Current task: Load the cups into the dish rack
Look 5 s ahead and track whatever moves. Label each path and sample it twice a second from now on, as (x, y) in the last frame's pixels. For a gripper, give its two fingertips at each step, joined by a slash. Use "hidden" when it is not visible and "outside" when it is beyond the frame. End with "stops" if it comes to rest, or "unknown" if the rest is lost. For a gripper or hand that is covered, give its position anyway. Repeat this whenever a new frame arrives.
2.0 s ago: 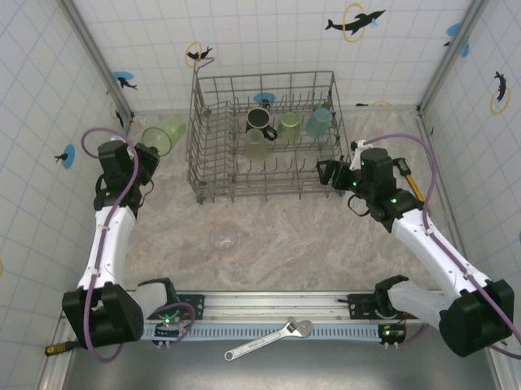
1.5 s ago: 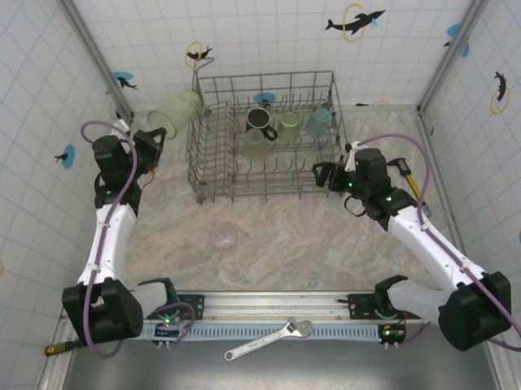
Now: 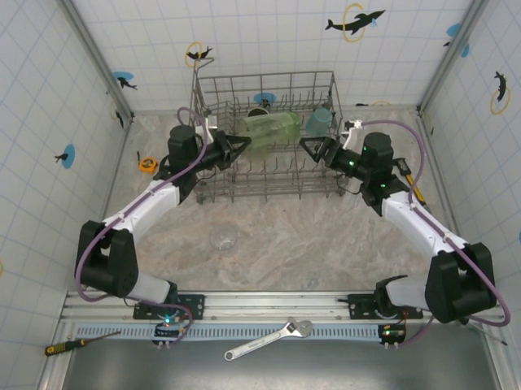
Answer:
tall green translucent cup: (271, 130) (279, 130) (286, 129) (290, 129) (296, 127) (300, 126) (293, 127) (294, 130) stops
robot's left gripper: (250, 141)/(250, 140) (263, 142)/(263, 141) (268, 139)/(268, 139) (276, 142)/(277, 140) (267, 139)/(276, 123) (219, 113)/(237, 98) (157, 138)/(182, 122) (144, 159)/(169, 144) (138, 162)/(162, 146) (142, 161)/(163, 145) (143, 161)/(164, 145)
robot's right gripper: (302, 140)/(315, 147) (298, 123)/(306, 136) (299, 109)/(303, 126) (298, 107)/(300, 122) (310, 102)/(314, 116) (312, 101)/(322, 112) (295, 100)/(313, 106) (293, 105)/(314, 107) (292, 109)/(312, 110) (288, 107)/(308, 108) (286, 113)/(306, 113)

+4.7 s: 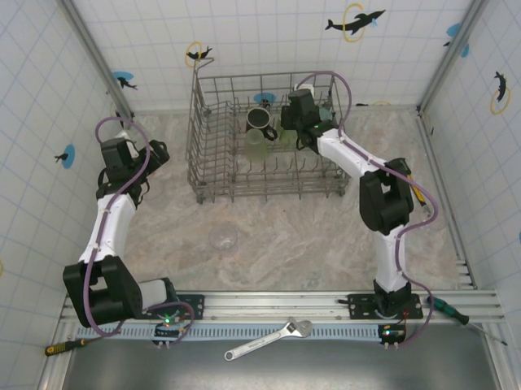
robot's left gripper: (142, 161)/(163, 145) (143, 161)/(164, 145) (142, 161)/(163, 145) (141, 161)/(162, 144) (140, 161)/(161, 144) (130, 164)/(152, 146) (130, 183)/(153, 165) (141, 196)/(161, 181) (150, 188)/(165, 177) (158, 189)/(164, 184) (157, 187)/(158, 186)
robot's right gripper: (287, 110)/(306, 110) (286, 116)/(306, 116) (282, 119)/(307, 118) (281, 120)/(308, 118) (284, 114)/(314, 114) (305, 134)/(335, 134) (326, 148)/(356, 151) (328, 158)/(358, 160) (331, 162)/(360, 165) (336, 159)/(365, 162) (336, 160)/(365, 163)

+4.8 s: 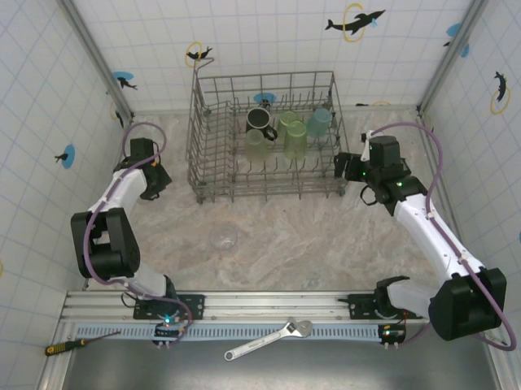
clear plastic cup: (155, 193) (154, 189) (153, 173) (151, 154) (156, 137) (170, 123) (184, 110) (211, 108) (226, 109) (233, 109) (238, 113)
robot's left gripper: (158, 186)/(158, 186) (156, 188)/(156, 188) (159, 179)/(159, 178) (152, 151)/(153, 151) (158, 135)/(159, 135) (170, 129)/(170, 128) (178, 109)/(178, 109) (204, 102)/(204, 102) (218, 105)/(218, 104) (225, 103)/(225, 103) (229, 108)/(229, 108)
robot's right gripper: (336, 159)/(365, 162) (335, 162)/(364, 165) (333, 162)/(361, 167) (332, 163)/(359, 169) (326, 165)/(352, 171) (312, 161)/(337, 167) (299, 145)/(320, 153) (287, 129)/(302, 139) (269, 119)/(280, 132) (258, 107)/(264, 124) (248, 102)/(253, 121)

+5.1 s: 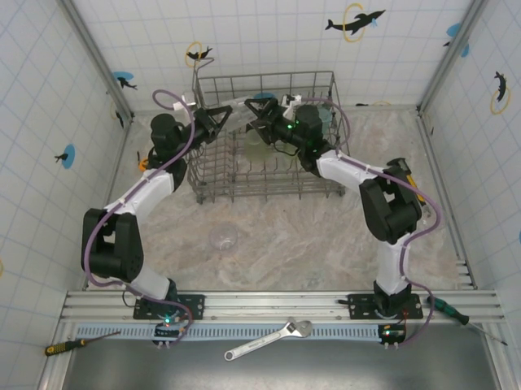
clear plastic cup: (239, 115) (243, 115) (245, 119) (243, 127) (238, 144) (229, 152) (223, 160) (218, 167) (211, 172) (207, 177) (207, 179)
robot's left gripper: (231, 109)/(231, 109) (235, 110)/(235, 110) (236, 117)/(240, 108) (211, 107)/(224, 93) (164, 122)/(179, 103) (149, 144)/(166, 125) (144, 167)/(160, 149) stops
robot's right gripper: (247, 101)/(252, 121) (246, 97)/(249, 113) (246, 100)/(250, 115) (243, 109)/(251, 121) (234, 130)/(246, 134) (216, 147)/(229, 142) (211, 155)/(224, 145) (212, 164)/(223, 151) (205, 172)/(213, 157) (200, 174)/(208, 159) (201, 178)/(208, 162)

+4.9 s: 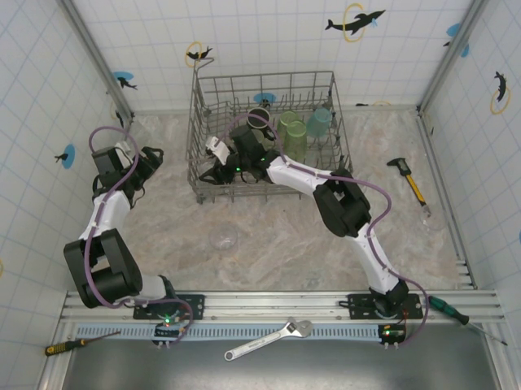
robot's left gripper: (146, 170)/(161, 152) (146, 170)/(161, 152) (146, 170)/(161, 151) (146, 169)/(160, 150) (138, 165)/(153, 147) (146, 185)/(161, 166) (166, 216)/(181, 197) (183, 227)/(204, 211) (185, 228)/(207, 213) (198, 229)/(217, 218) (207, 239)/(217, 235)
robot's right gripper: (200, 178)/(208, 162) (200, 178)/(210, 159) (200, 165)/(213, 145) (211, 152)/(229, 133) (234, 154)/(257, 138) (262, 159)/(288, 148) (276, 154)/(304, 148) (285, 149)/(312, 147) (280, 150)/(306, 149) (280, 148)/(305, 148) (286, 140)/(311, 141)

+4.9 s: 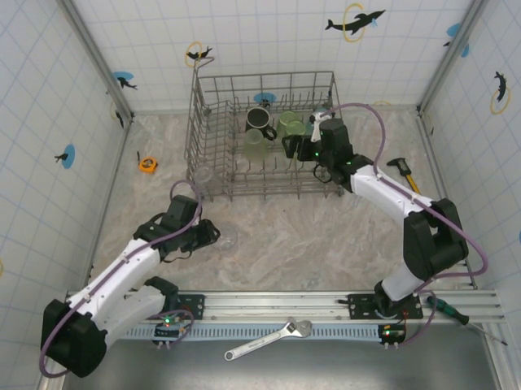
clear plastic cup: (224, 237) (226, 228) (227, 220) (238, 200) (251, 174) (249, 154) (239, 137) (238, 126) (242, 123) stops
robot's left gripper: (206, 238)/(218, 233) (216, 238)/(216, 238) (220, 229)/(221, 229) (228, 205)/(229, 205) (239, 169)/(239, 169) (240, 154)/(241, 154) (226, 140)/(227, 139) (232, 132)/(232, 131) (237, 130)/(237, 130) (238, 128)/(238, 127) (241, 126)/(241, 126)
robot's right gripper: (284, 139)/(309, 140) (294, 144)/(319, 146) (297, 144)/(320, 147) (298, 143)/(322, 147) (298, 145)/(320, 150) (298, 145)/(320, 151) (293, 143)/(311, 150) (282, 134)/(296, 142) (266, 117)/(275, 127) (253, 110)/(258, 126) (247, 103)/(248, 118)

